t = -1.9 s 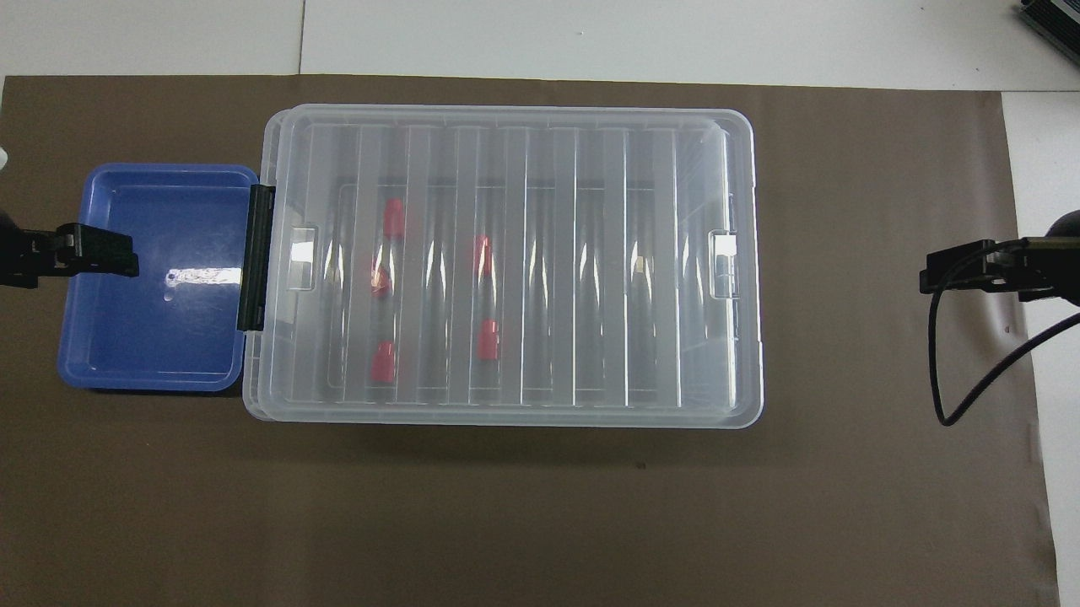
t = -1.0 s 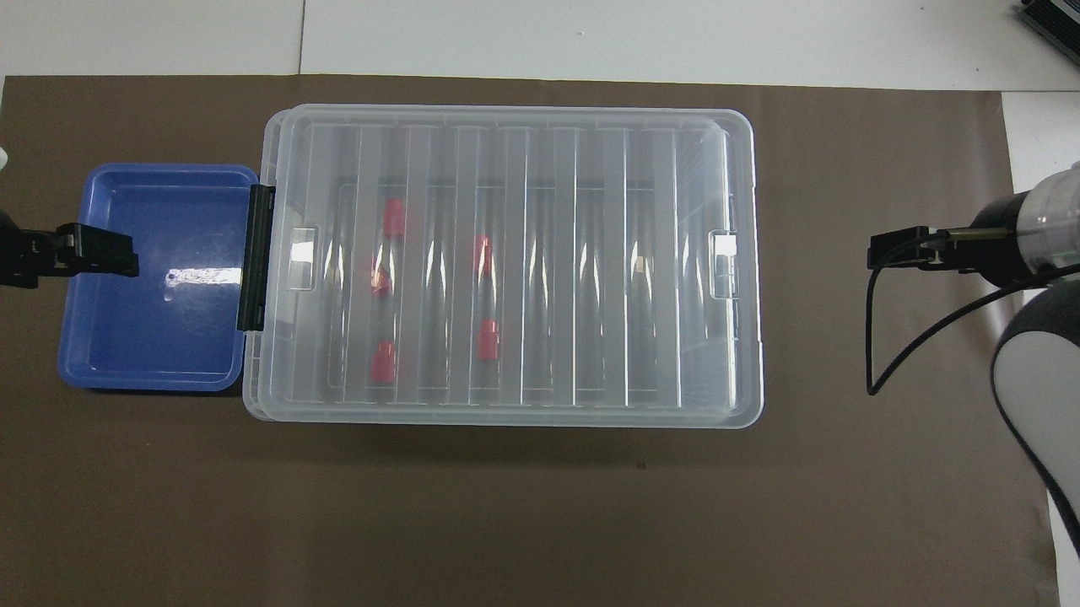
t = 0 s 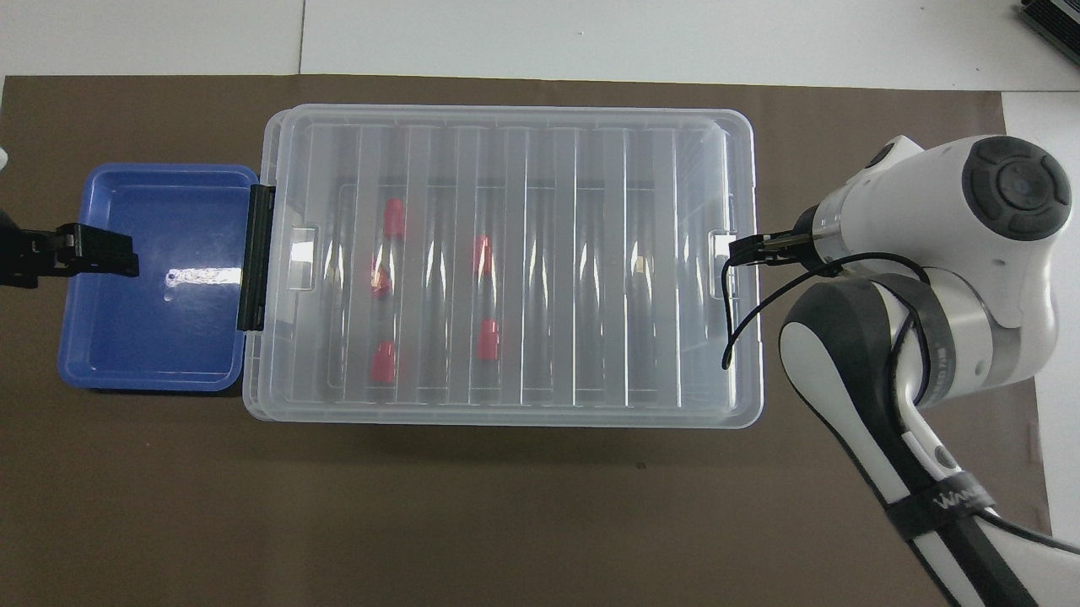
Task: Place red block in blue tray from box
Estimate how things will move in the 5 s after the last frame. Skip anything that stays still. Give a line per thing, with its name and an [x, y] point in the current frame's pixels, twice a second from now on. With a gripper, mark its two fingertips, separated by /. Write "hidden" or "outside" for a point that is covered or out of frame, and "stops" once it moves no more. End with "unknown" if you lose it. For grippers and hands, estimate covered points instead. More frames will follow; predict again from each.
clear plastic box lid: [508, 265] [512, 265] [530, 264] [554, 263] [574, 263] [591, 263] [611, 263] [628, 263] [647, 263] [665, 264] [677, 265]
robot's left gripper: [126, 263]/[30, 275] [126, 263]/[30, 275] [126, 263]/[30, 275] [126, 263]/[30, 275] [126, 264]/[30, 276] [127, 268]/[31, 280] [135, 270]/[41, 284] [212, 230]/[131, 266] [329, 222]/[261, 258] [344, 233]/[282, 267] [371, 248]/[313, 281]
robot's right gripper: [813, 249]/[744, 255] [815, 253]/[746, 257] [829, 252]/[760, 254] [852, 250]/[783, 250] [871, 249]/[801, 247] [891, 248]/[821, 245] [908, 249]/[838, 246] [927, 251]/[856, 245] [943, 253]/[872, 247] [961, 256]/[890, 249] [976, 259]/[904, 250]

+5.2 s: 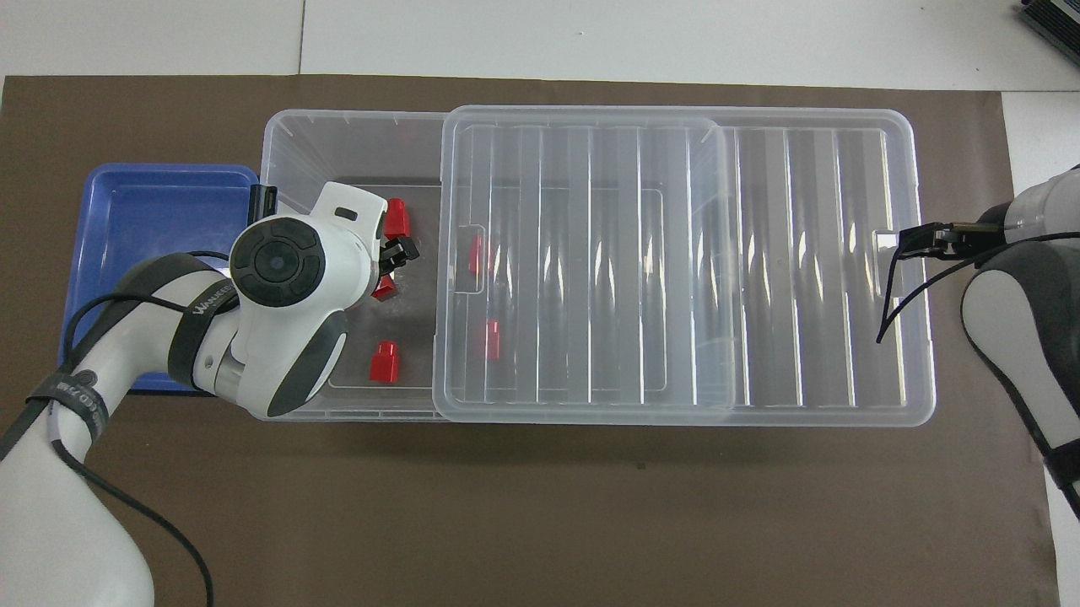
red block: [376, 277] hidden hidden hidden hidden [370, 274] [353, 265] [308, 253] [235, 240] [122, 236] [75, 241]
robot's left gripper: [396, 257]/[339, 286] [410, 262]/[354, 285] [413, 263]/[356, 281] [404, 262]/[349, 280] [390, 268]/[368, 275] [379, 267]/[358, 273] [360, 256]/[338, 267] [333, 237]/[309, 251] [250, 227]/[222, 240] [136, 223]/[104, 227] [81, 228]/[49, 227]
robot's right gripper: [977, 259]/[905, 250] [1008, 248]/[928, 238] [1072, 280]/[978, 268] [1027, 281]/[936, 267] [1018, 281]/[928, 269] [1018, 281]/[928, 269] [1018, 282]/[928, 270] [1009, 281]/[919, 271] [1010, 281]/[920, 271] [1034, 280]/[944, 273] [1052, 249]/[1013, 254]

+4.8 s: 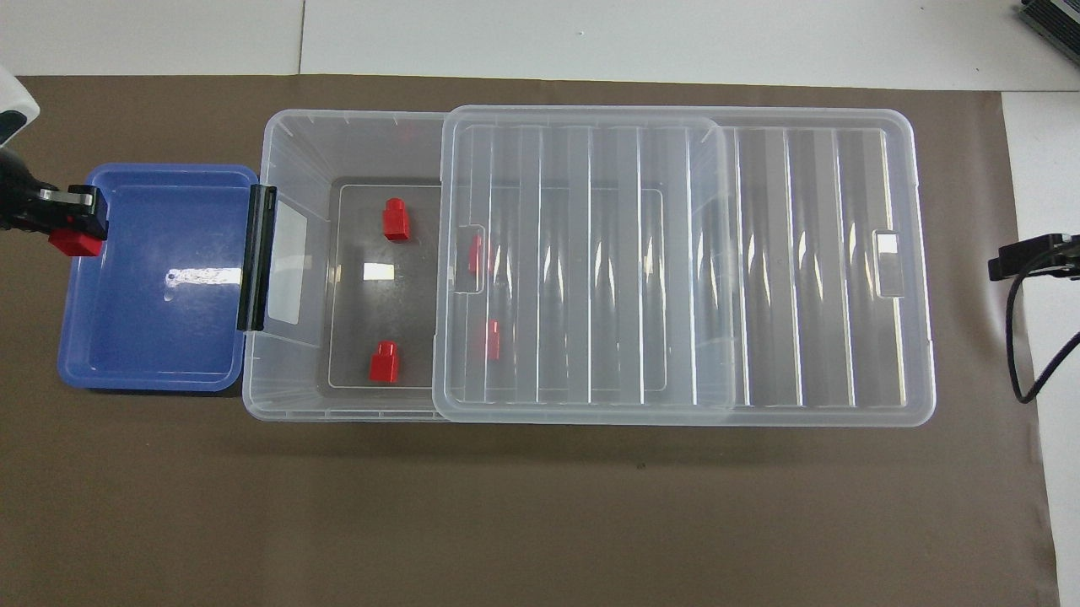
clear plastic box lid: [682, 265] [682, 265] [682, 265] [675, 265] [639, 265] [604, 264] [575, 264] [549, 265] [534, 265] [529, 265] [517, 265]
red block: [74, 238] [77, 245] [121, 250] [155, 262] [164, 267] stops
robot's left gripper: [93, 229]/[60, 228] [91, 239]/[61, 239] [138, 251]/[113, 253] [170, 262]/[147, 263] [178, 264]/[155, 266] [177, 266]/[155, 268] [180, 264]/[158, 266] [184, 248]/[122, 252] [141, 241]/[70, 245] [108, 238]/[22, 240] [138, 259]/[46, 260]
robot's right gripper: [1075, 267]/[999, 269] [998, 227]/[996, 227] [950, 217]/[949, 217] [910, 221]/[909, 221] [883, 218]/[882, 218] [844, 217]/[843, 217] [816, 216]/[816, 216] [791, 218]/[790, 218] [774, 219]/[774, 219] [772, 219]/[772, 219] [760, 220]/[760, 220]

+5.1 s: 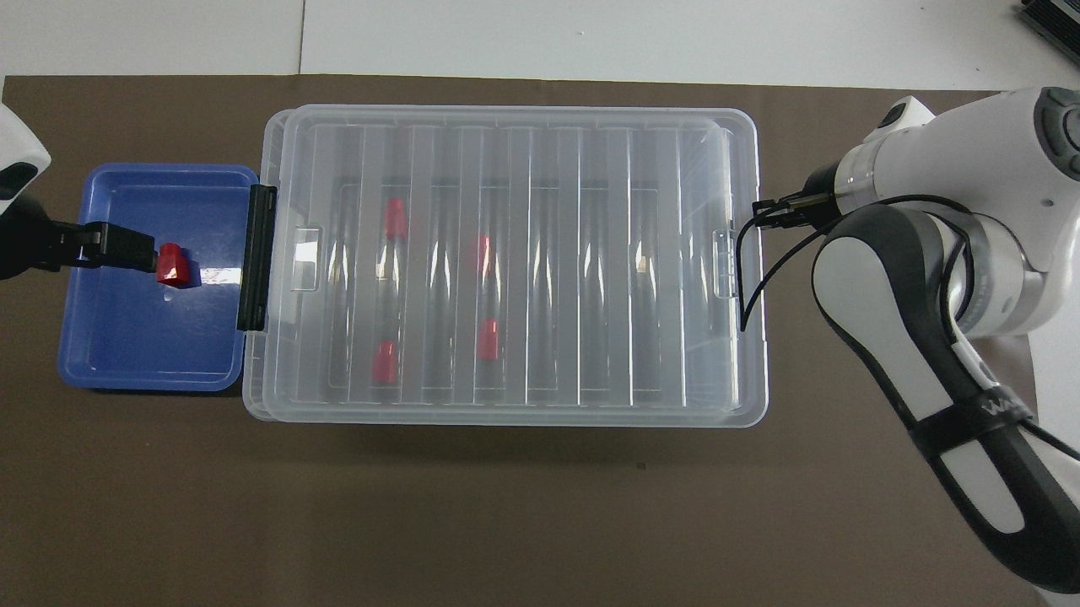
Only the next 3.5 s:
robot's right gripper: [760, 220]/[760, 220] [782, 216]/[776, 217] [911, 233]/[842, 231] [1022, 301]/[928, 293] [1021, 302]/[927, 294] stops

